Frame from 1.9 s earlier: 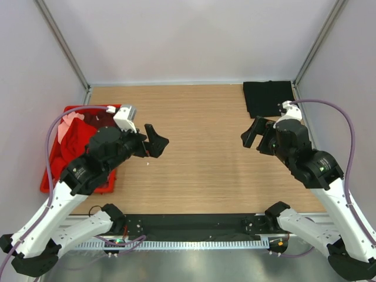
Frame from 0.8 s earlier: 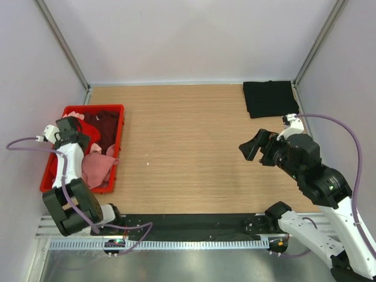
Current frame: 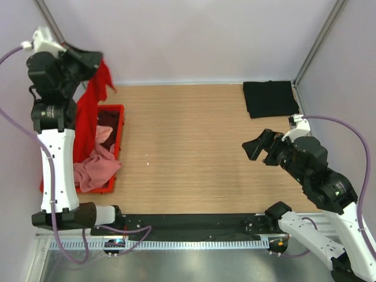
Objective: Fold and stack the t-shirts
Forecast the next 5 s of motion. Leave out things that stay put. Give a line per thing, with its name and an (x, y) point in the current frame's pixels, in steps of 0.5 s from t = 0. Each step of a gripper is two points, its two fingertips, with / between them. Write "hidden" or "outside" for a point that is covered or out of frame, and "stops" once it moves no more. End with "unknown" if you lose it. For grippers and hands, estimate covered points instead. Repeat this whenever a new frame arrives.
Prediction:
red t-shirt: (89, 112) (166, 126) (191, 142) (215, 158) (220, 162) (222, 162) (222, 162) (222, 162) (222, 162) (228, 155) (235, 146)
robot's left gripper: (101, 52)/(101, 52) (183, 107)/(183, 107) (233, 170)/(234, 170) (260, 132)/(263, 132) (189, 162)/(200, 163) (158, 164)/(172, 161) (158, 169)/(171, 166) (162, 167)/(171, 164) (165, 166)/(166, 166) (149, 162)/(162, 157) (163, 148)/(176, 145)
robot's right gripper: (243, 143)/(263, 146) (241, 143)/(262, 146) (233, 151)/(253, 155) (253, 142)/(271, 149) (239, 152)/(256, 158) (222, 140)/(236, 141) (218, 132)/(229, 133) (219, 130)/(225, 130) (221, 128)/(221, 128) (231, 107)/(231, 107) (242, 103)/(242, 103)

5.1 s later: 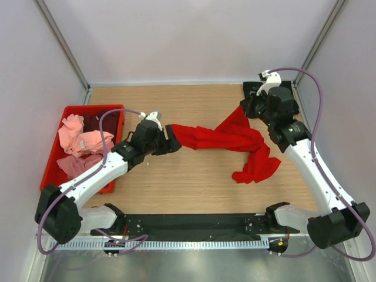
red t-shirt: (236, 144) (239, 145) (239, 146) (237, 148) (223, 144) (231, 155) (229, 156) (228, 156) (223, 157) stops
robot's left gripper: (167, 147)/(180, 144) (173, 137)/(186, 135) (178, 150)/(191, 148) (198, 145)/(199, 144) (171, 163)/(171, 163) (164, 160)/(174, 158) (185, 162)/(197, 166) (165, 154)/(174, 156) (158, 153)/(170, 154) (158, 151)/(167, 150) (161, 149)/(167, 148)
robot's right gripper: (242, 102)/(242, 102) (241, 94)/(241, 94) (250, 95)/(250, 95) (258, 100)/(258, 100) (281, 96)/(281, 96) (275, 102)/(275, 102) (271, 104)/(271, 104) (272, 105)/(272, 105) (266, 108)/(266, 108) stops

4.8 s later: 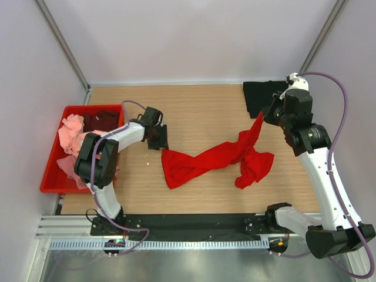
red t-shirt: (222, 157) (222, 157) (222, 158) (210, 126) (210, 118) (209, 114) (207, 110) (235, 109) (242, 168) (194, 168) (189, 140)
robot's left gripper: (160, 149)/(168, 148) (164, 150)/(169, 150) (162, 152)/(162, 152) (130, 81)/(130, 81) (104, 95)/(104, 95) (111, 75)/(111, 75) (122, 53)/(122, 53) (85, 88)/(85, 88) (103, 98)/(103, 98) (125, 108)/(125, 108) (129, 98)/(129, 98)
robot's right gripper: (264, 109)/(264, 109) (264, 109)/(264, 109) (265, 108)/(265, 108) (305, 71)/(305, 71) outside (368, 58)/(368, 58) (309, 30)/(309, 30) outside outside (242, 74)/(242, 74) (228, 68)/(228, 68)

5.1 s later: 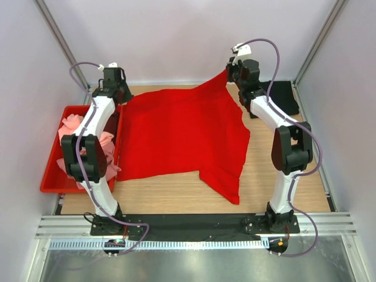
red t-shirt: (188, 134) (189, 130) (196, 135) (217, 158) (219, 173) (201, 163) (199, 149) (201, 141) (201, 146) (201, 150) (201, 152)
robot's left gripper: (129, 97)/(129, 97) (125, 97)/(125, 97) (116, 77)/(116, 77) (91, 110)/(91, 110) (123, 97)/(123, 97) (140, 108)/(140, 108) (141, 94)/(141, 94) (138, 90)/(138, 90) (138, 105)/(138, 105) (137, 109)/(137, 109) (135, 113)/(135, 113)
robot's right gripper: (228, 66)/(228, 66) (245, 77)/(245, 77) (315, 42)/(315, 42) outside (326, 64)/(326, 64) (240, 76)/(240, 76) (244, 69)/(244, 69) (243, 65)/(243, 65) (249, 83)/(249, 83) (253, 107)/(253, 107) (257, 124)/(257, 124)

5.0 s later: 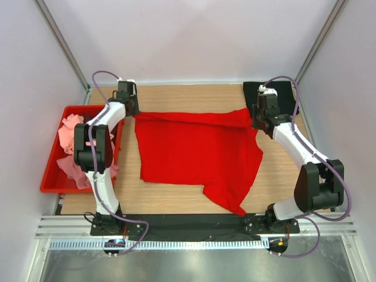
robot's left gripper: (135, 113)/(135, 113) (132, 115)/(136, 115) (145, 115)/(150, 113) (141, 128)/(146, 126) (134, 123)/(141, 121) (133, 125)/(140, 123) (133, 125)/(140, 123) (134, 126)/(141, 124) (135, 126)/(142, 124) (133, 125)/(140, 122) (107, 123)/(114, 117)
robot's right gripper: (257, 124)/(257, 124) (256, 140)/(260, 141) (231, 123)/(240, 124) (230, 122)/(238, 121) (228, 124)/(236, 124) (229, 124)/(238, 124) (231, 127)/(237, 126) (233, 126)/(237, 125) (232, 132)/(233, 132) (215, 145)/(222, 144) (161, 158)/(168, 156)

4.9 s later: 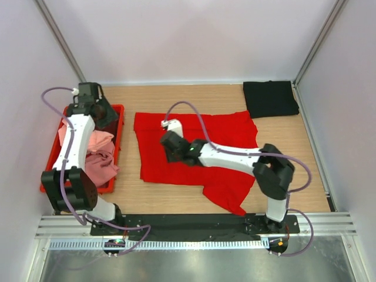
robot's left gripper: (110, 123)/(117, 118) (118, 139)/(120, 137) (136, 170)/(138, 170) (138, 176)/(142, 175) (137, 176)/(139, 176) (137, 177)/(139, 176) (137, 176)/(137, 176) (137, 174)/(138, 174) (138, 177)/(140, 177) (140, 177)/(140, 177) (130, 178)/(130, 178)
robot's right gripper: (169, 155)/(176, 153) (158, 162)/(162, 161) (199, 139)/(203, 139) (206, 137)/(211, 137) (208, 137)/(212, 137) (209, 136)/(214, 136) (212, 135)/(217, 135) (215, 135)/(220, 136) (219, 134)/(225, 134) stops

